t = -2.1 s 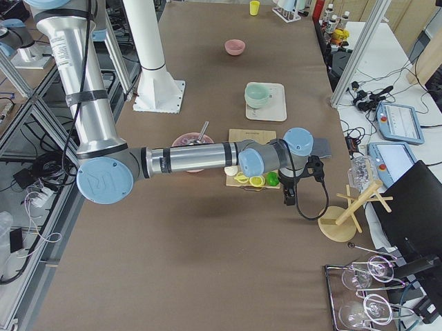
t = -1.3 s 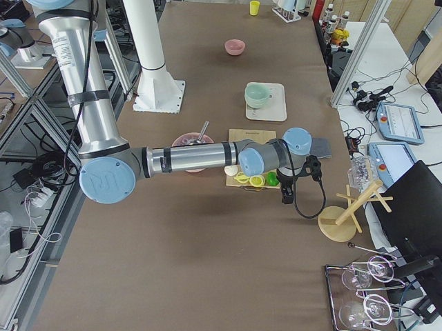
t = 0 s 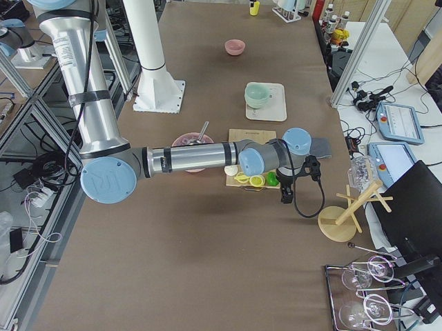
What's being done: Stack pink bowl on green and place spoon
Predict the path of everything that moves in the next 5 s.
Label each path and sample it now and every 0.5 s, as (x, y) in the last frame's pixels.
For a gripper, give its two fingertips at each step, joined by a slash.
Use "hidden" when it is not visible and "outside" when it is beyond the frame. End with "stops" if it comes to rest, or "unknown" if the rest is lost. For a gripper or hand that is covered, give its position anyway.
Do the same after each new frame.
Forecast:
small pink bowl: (235, 47) (235, 47) (235, 47) (237, 48) (239, 50) (242, 52) (246, 65) (250, 79) (252, 85) (254, 87) (255, 88)
robot's left gripper: (251, 3)/(248, 8) (248, 12)/(246, 17) (238, 29)/(235, 34) (234, 38)/(230, 42) (233, 43)/(230, 45) (238, 48)/(238, 48) (252, 60)/(252, 60) (250, 76)/(251, 76) (249, 82)/(249, 82) (250, 82)/(250, 83) (258, 72)/(258, 75)
robot's right gripper: (279, 180)/(284, 200) (278, 177)/(283, 197) (277, 174)/(282, 193) (275, 170)/(281, 189) (275, 168)/(281, 187) (276, 159)/(280, 177) (269, 138)/(269, 154) (260, 132)/(259, 148) (258, 131)/(257, 147) (259, 131)/(258, 147) (255, 134)/(253, 149)

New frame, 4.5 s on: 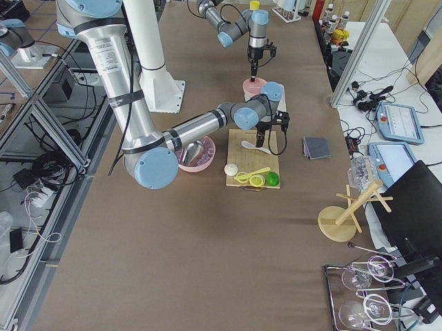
white spoon: (253, 147) (253, 147) (253, 147) (256, 141) (259, 133) (261, 123) (262, 110) (262, 97) stops
robot's left gripper: (251, 82)/(251, 83) (258, 71)/(258, 74) (260, 58)/(261, 62) (260, 56)/(260, 59) (259, 54)/(260, 58) (259, 43)/(260, 46) (261, 31)/(261, 32) (260, 30)/(261, 32) (259, 25)/(259, 28) (255, 8)/(252, 14) (251, 6)/(248, 13)
robot's right gripper: (259, 131)/(258, 147) (255, 134)/(253, 149) (256, 142)/(254, 154) (257, 144)/(255, 153) (258, 145)/(257, 146) (265, 110)/(265, 111) (265, 85)/(265, 86) (266, 93)/(264, 97) (281, 127)/(277, 144) (291, 181)/(294, 203) (292, 188)/(297, 210)

